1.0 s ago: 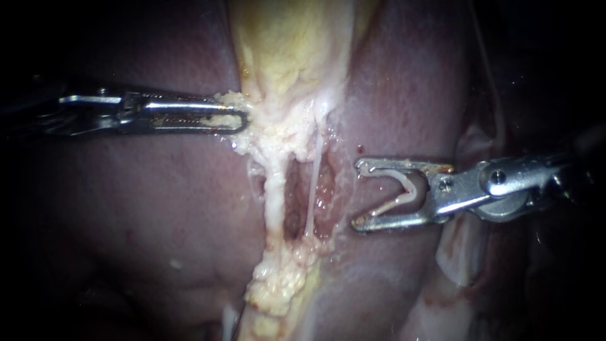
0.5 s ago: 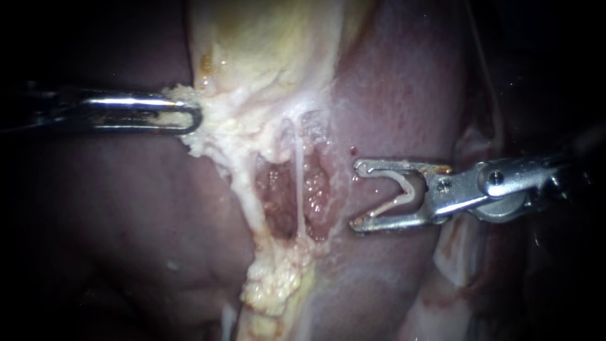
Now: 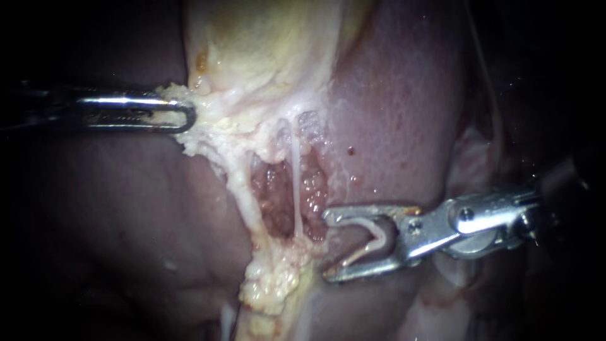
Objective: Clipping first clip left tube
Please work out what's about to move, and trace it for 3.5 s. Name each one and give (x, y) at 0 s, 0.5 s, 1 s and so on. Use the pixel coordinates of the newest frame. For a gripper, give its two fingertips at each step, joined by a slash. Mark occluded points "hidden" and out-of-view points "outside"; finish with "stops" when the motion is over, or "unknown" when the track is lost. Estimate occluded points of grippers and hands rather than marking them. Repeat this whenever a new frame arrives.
white surgical clip: (361, 242) (318, 252) (312, 232) (298, 238) (279, 252) (260, 264) (253, 278) (246, 284)
thick white tube (cystic duct): (246, 203) (247, 204) (247, 204) (248, 204) (246, 208) (241, 213) (237, 221) (235, 225)
right gripper: (325, 215)/(324, 276) (286, 226)/(285, 285) (282, 212)/(280, 264) (267, 219)/(269, 269) (242, 235)/(250, 288) (220, 249)/(232, 301) (212, 264)/(224, 316) (206, 275)/(212, 309)

